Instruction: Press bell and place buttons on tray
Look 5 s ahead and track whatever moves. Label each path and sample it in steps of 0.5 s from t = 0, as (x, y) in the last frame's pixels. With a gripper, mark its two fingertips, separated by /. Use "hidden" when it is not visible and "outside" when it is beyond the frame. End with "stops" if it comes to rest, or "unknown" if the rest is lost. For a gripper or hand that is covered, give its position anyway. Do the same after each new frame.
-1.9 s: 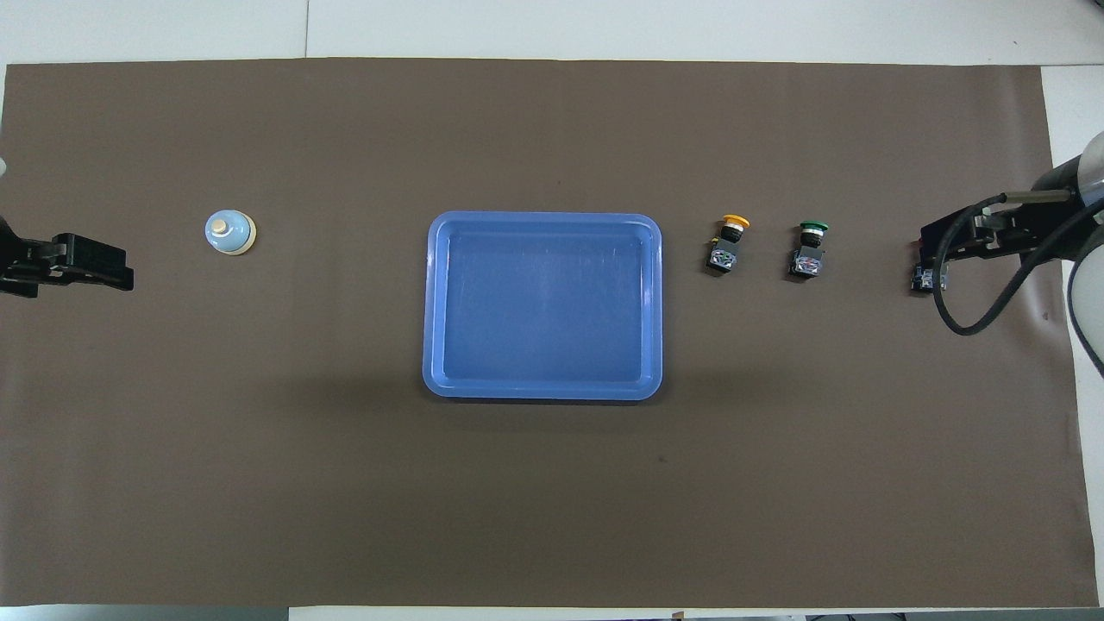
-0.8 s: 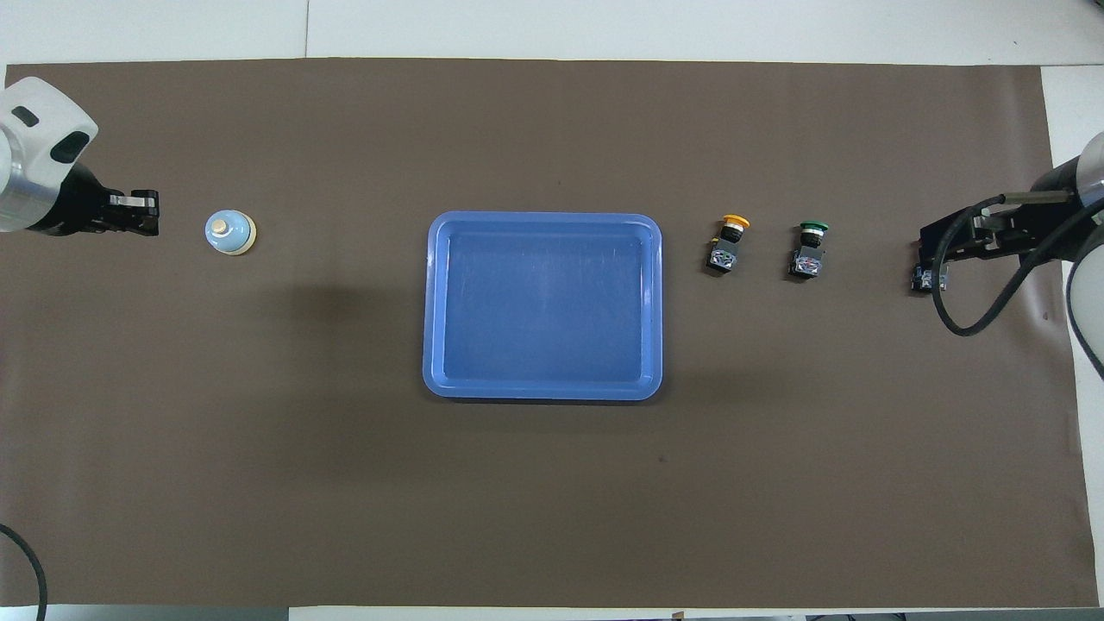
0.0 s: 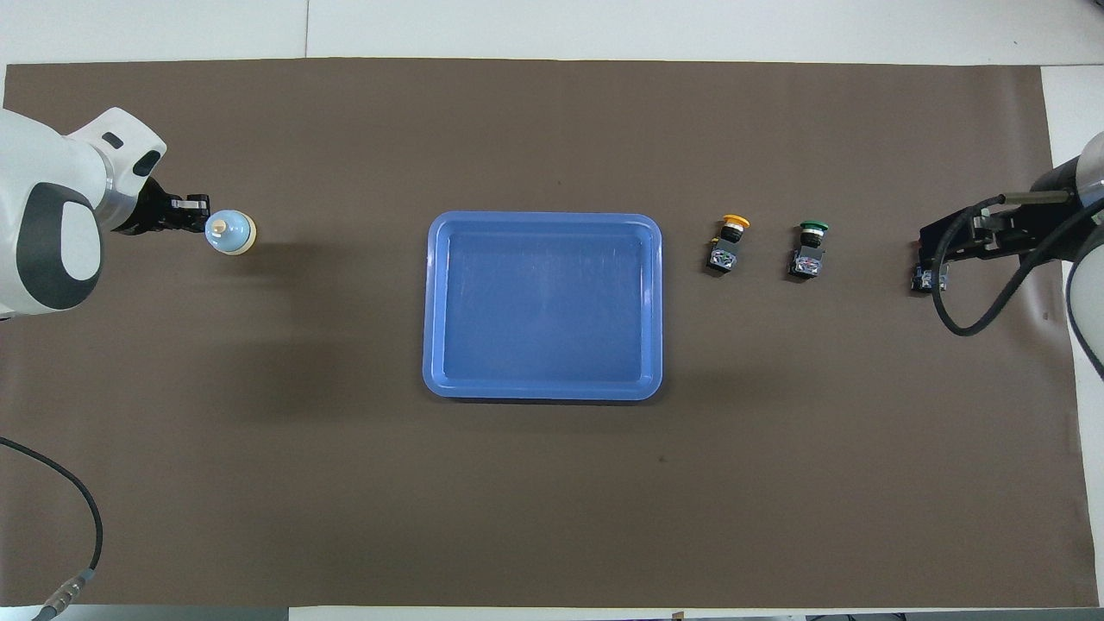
robot's left gripper: (193, 224)/(192, 224) (198, 220)/(197, 220) (207, 221)/(207, 221) (210, 226)/(203, 227) (172, 229)/(101, 237) (126, 266)/(35, 276) (103, 284)/(6, 294) (107, 282)/(11, 293) stops

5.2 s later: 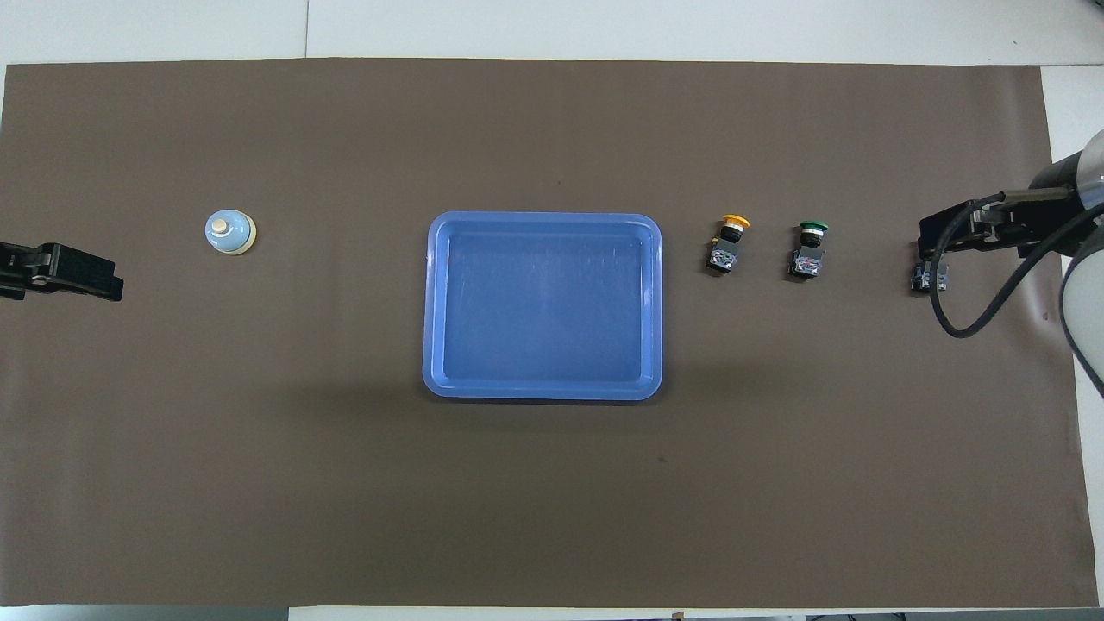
yellow push button: (728, 243) (728, 243) (728, 243) (728, 243) (724, 241) (723, 240) hidden hidden hidden hidden (605, 286)
robot's right gripper: (1020, 246)/(927, 247) (915, 228)/(838, 225) (796, 238)/(732, 229) (764, 244)/(705, 233) (751, 261)/(694, 250) (735, 258)/(711, 253) (697, 242)/(668, 239) (621, 274)/(593, 272) (616, 296)/(591, 295) (627, 300)/(586, 298) (754, 230)/(686, 213)

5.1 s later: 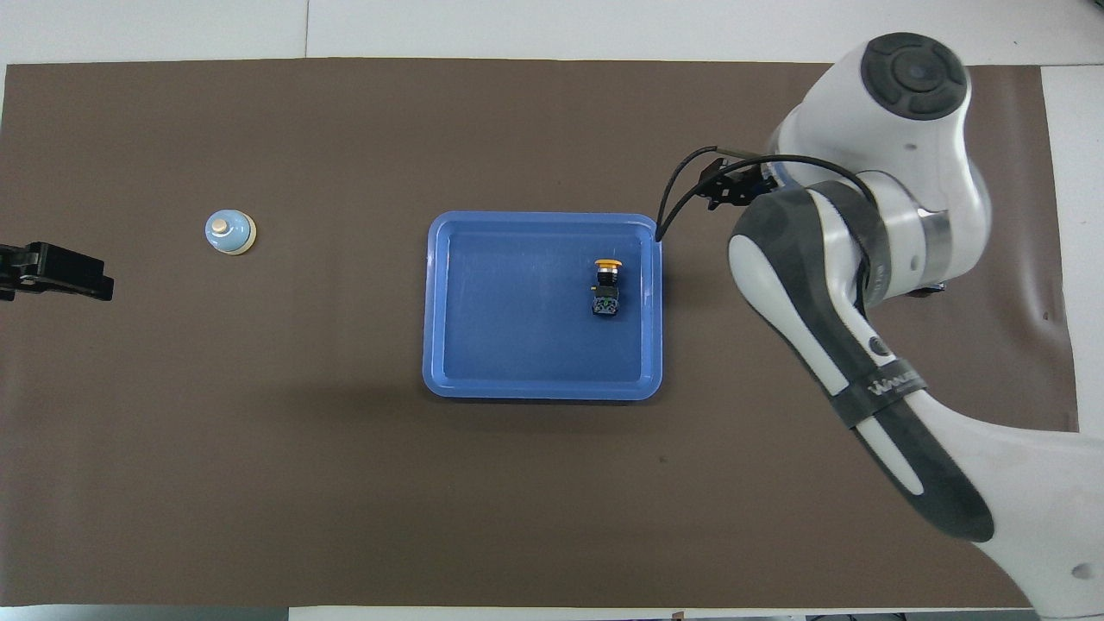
green push button: hidden (809, 248) (808, 248) (806, 247) (806, 243) hidden hidden hidden hidden (550, 285) (550, 285)
robot's right gripper: (775, 224)/(708, 205) (879, 230)/(815, 210) (844, 254)/(786, 236) (819, 258)/(790, 249) (810, 239)/(784, 232) (683, 226)/(653, 222) (553, 277)/(525, 274) (561, 287)/(534, 284) (572, 285)/(535, 277) (705, 217)/(641, 191) (915, 204)/(845, 187)

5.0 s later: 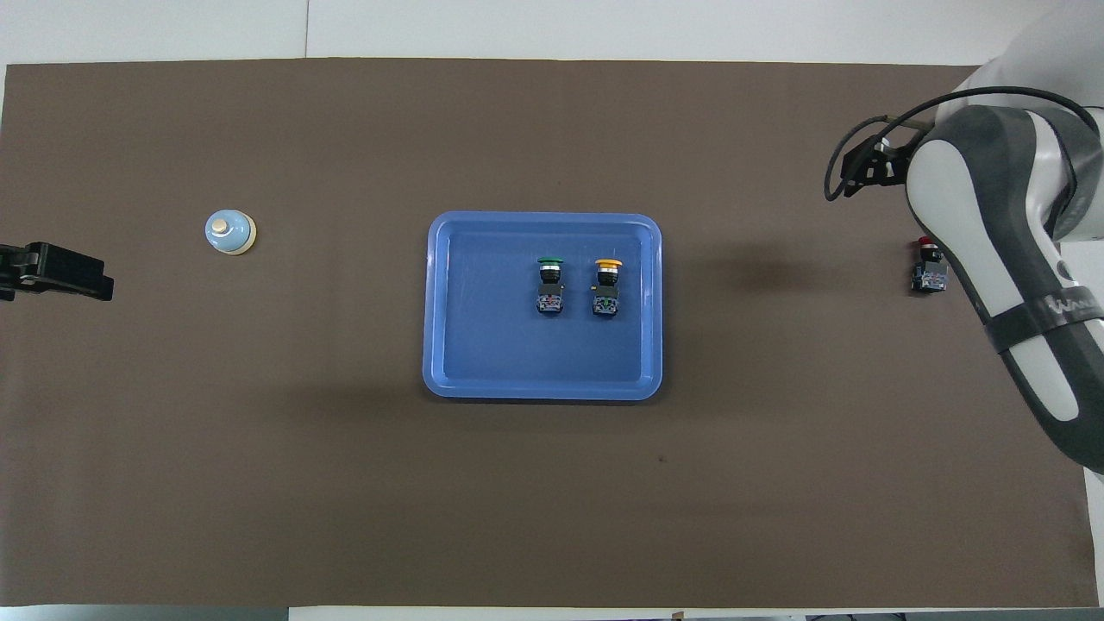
red push button: (932, 264) (932, 264) (931, 264) (924, 258) (877, 232) (762, 198) hidden hidden hidden hidden (488, 312)
robot's right gripper: (911, 203)/(840, 185) (973, 244)/(907, 231) (960, 275)/(901, 261) (934, 277)/(908, 271) (905, 247)/(877, 242) (734, 228)/(704, 221) (570, 270)/(542, 263) (511, 305)/(484, 300) (500, 322)/(474, 319) (554, 288)/(492, 274) (748, 197)/(679, 174)

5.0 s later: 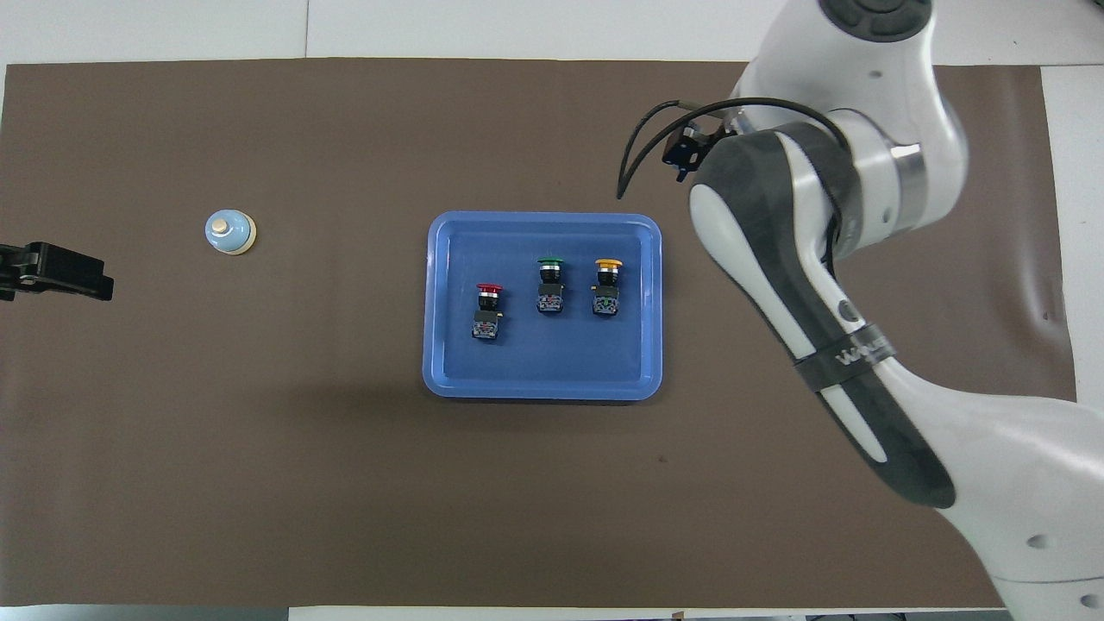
robot's left gripper: (100, 289)/(5, 291) (100, 289)/(5, 291) (102, 284)/(9, 286) (112, 252)/(91, 253) (183, 215)/(183, 216) (208, 215)/(208, 215) (213, 222)/(213, 222) (216, 223)/(216, 223) (188, 222)/(175, 223) (131, 243)/(44, 249) (102, 278)/(4, 285)
robot's right gripper: (741, 199)/(672, 176) (928, 179)/(849, 171) (1033, 211)/(944, 207) (1054, 284)/(959, 280) stops

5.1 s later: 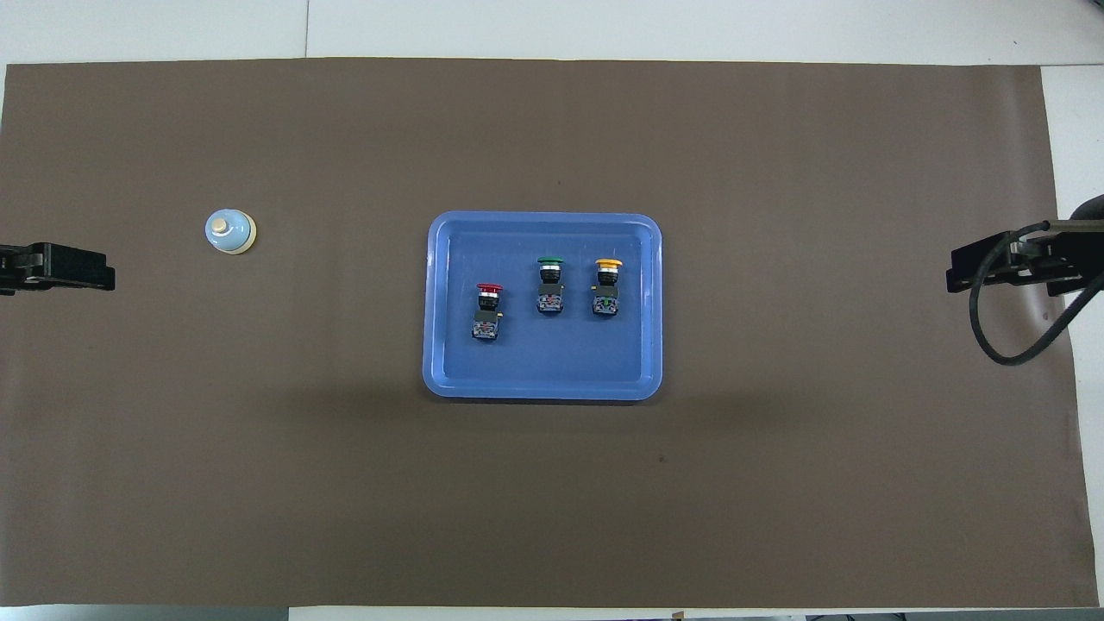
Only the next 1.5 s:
robot's left gripper: (102, 278)/(4, 285) (80, 271)/outside (71, 259)/outside (83, 267)/outside

